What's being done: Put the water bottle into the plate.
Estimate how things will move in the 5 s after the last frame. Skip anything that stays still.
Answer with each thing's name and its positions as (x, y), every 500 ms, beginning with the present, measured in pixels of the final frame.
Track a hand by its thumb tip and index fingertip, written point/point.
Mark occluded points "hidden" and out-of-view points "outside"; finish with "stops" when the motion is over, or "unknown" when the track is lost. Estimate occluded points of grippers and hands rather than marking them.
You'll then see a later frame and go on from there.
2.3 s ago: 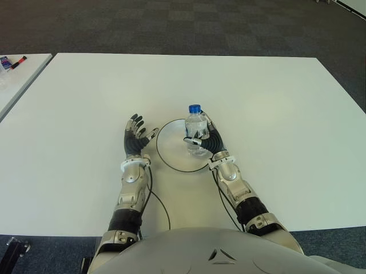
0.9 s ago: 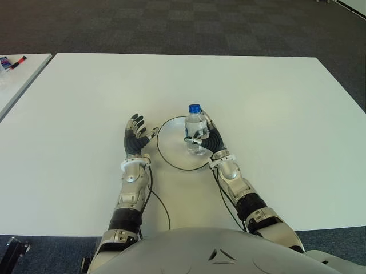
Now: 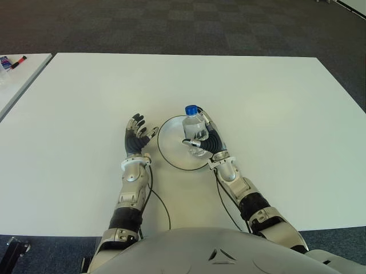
clear water bottle with blue cap: (196, 132) (191, 136) (186, 143) (181, 144) (179, 145) stops
right robot hand: (182, 142)/(197, 107) (184, 140)/(196, 107) (182, 143)/(192, 110) (183, 143)/(192, 110) (183, 142)/(192, 110) (183, 142)/(193, 108) (186, 141)/(198, 106) (194, 135)/(210, 102) (201, 130)/(222, 100) (210, 125)/(228, 103) (216, 120)/(233, 106)

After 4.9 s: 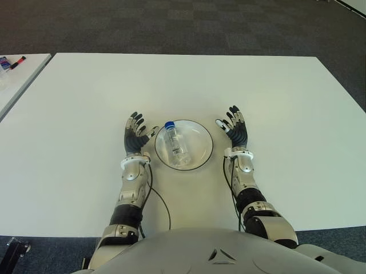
right robot hand: (216, 120)/(234, 106) (216, 118)/(231, 106) (216, 116)/(228, 107) (215, 116)/(227, 107) (214, 117)/(225, 107) (214, 118)/(225, 108) (212, 120)/(223, 109) (209, 123)/(221, 110) stops

